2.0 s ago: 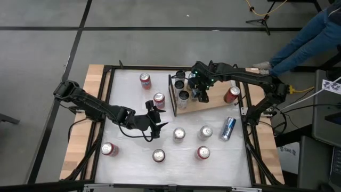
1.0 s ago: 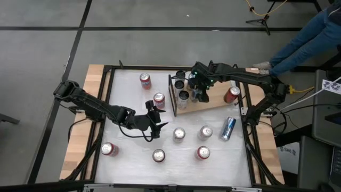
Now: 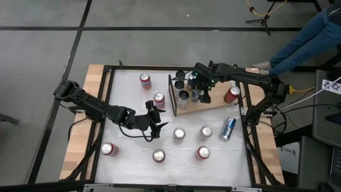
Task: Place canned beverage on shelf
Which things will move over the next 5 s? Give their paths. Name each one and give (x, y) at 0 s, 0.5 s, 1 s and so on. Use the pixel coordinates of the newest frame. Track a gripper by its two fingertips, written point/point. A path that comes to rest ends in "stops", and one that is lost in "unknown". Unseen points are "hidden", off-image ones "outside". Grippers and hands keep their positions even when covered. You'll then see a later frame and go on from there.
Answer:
robot's right gripper: (198, 99)/(198, 88) (202, 97)/(202, 85) (209, 99)/(210, 87) (201, 115)/(201, 103) (197, 114)/(199, 102) (195, 110)/(197, 99) (196, 105)/(198, 94) (196, 105)/(198, 94) (199, 107)/(201, 96) (205, 116)/(206, 103) (213, 123)/(216, 110)

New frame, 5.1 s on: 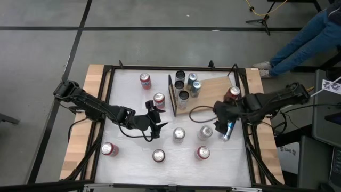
slim blue and silver can: (228, 129) (228, 129) (228, 129) (228, 129) (228, 129) (228, 129) (228, 129) (228, 128) (227, 125) (226, 120) (220, 113)
robot's right gripper: (214, 124)/(218, 112) (222, 122)/(232, 114) (226, 126)/(238, 122) (223, 129)/(235, 126) (222, 130)/(233, 127) (223, 130)/(234, 128) (222, 131)/(233, 130) (223, 130)/(233, 130) (223, 129)/(230, 128) (220, 123)/(227, 120) (214, 118)/(221, 113)

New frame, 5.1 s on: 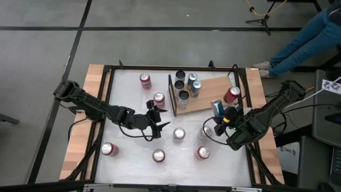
slim blue and silver can: (219, 111) (212, 109) (204, 107) (193, 103) (189, 102) (181, 101) (179, 102) (179, 102) (179, 103) (179, 104) (179, 106)
robot's left gripper: (168, 111)/(170, 122) (168, 108)/(171, 118) (170, 105)/(174, 119) (174, 99)/(179, 113) (175, 95)/(180, 108) (176, 94)/(180, 108) (176, 94)/(180, 107) (176, 92)/(180, 105) (177, 95)/(180, 105) stops
robot's right gripper: (213, 117)/(219, 111) (207, 115)/(213, 107) (199, 110)/(204, 102) (189, 105)/(195, 97) (186, 104)/(192, 96) (177, 104)/(182, 96) (175, 106)/(180, 97) stops

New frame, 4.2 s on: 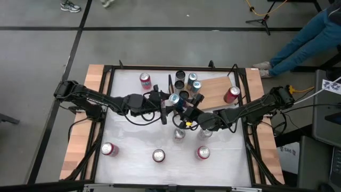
slim blue and silver can: (179, 103) (179, 105) (179, 106) (177, 110) (168, 118) (159, 127) (163, 129) (164, 126) (163, 122) stops
robot's left gripper: (177, 96)/(180, 104) (177, 96)/(180, 104) (177, 98)/(179, 106) (178, 102)/(179, 110) (169, 108)/(169, 116) (162, 123)/(159, 131) (168, 127)/(165, 134) (169, 120)/(164, 126) (166, 117)/(162, 124) stops
robot's right gripper: (175, 106)/(180, 97) (175, 106)/(180, 97) (173, 108)/(182, 95) (178, 114)/(184, 100) (187, 114)/(193, 99) (187, 123)/(189, 108) (186, 126)/(188, 110) (185, 126)/(187, 110) (180, 126)/(182, 109) (171, 124)/(171, 109) (170, 125)/(170, 109)

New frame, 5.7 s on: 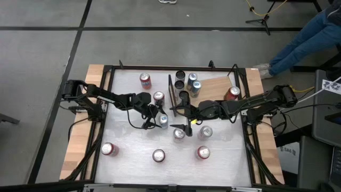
robot's left gripper: (167, 117)/(162, 127) (167, 116)/(162, 127) (167, 117)/(161, 127) (166, 117)/(161, 127) (162, 113)/(158, 124) (160, 111)/(158, 122) (154, 119)/(153, 128) (156, 123)/(156, 131) (157, 126)/(157, 133) (158, 128)/(158, 135) (158, 128)/(158, 135)
robot's right gripper: (170, 125)/(170, 109) (170, 125)/(170, 109) (170, 125)/(170, 109) (170, 125)/(170, 109) (170, 125)/(170, 110) (170, 121)/(172, 106) (171, 116)/(175, 102) (170, 115)/(175, 102) (170, 119)/(174, 105) (168, 114)/(173, 101) (168, 112)/(173, 101)

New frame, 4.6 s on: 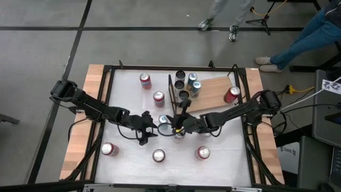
robot's right gripper: (167, 115)/(171, 102) (168, 113)/(172, 102) (168, 114)/(169, 109) (167, 114)/(168, 112) (167, 113)/(167, 111) (167, 111)/(167, 109) (167, 115)/(167, 113) stops

